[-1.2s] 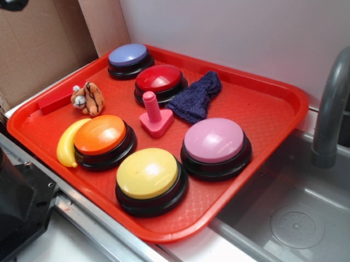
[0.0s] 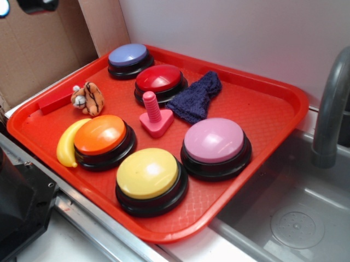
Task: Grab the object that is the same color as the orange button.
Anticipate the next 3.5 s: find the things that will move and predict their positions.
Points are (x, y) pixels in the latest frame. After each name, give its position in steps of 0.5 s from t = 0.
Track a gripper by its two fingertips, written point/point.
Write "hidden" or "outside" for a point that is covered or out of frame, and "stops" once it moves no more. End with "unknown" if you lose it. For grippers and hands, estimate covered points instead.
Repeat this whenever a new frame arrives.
robot's right gripper: (9, 19)/(49, 13) (22, 36)/(67, 22) (38, 51)/(81, 31) (55, 64)/(94, 44) (63, 85)/(97, 66) (70, 103)/(102, 84) (74, 113)/(104, 94) (80, 112)/(101, 99)

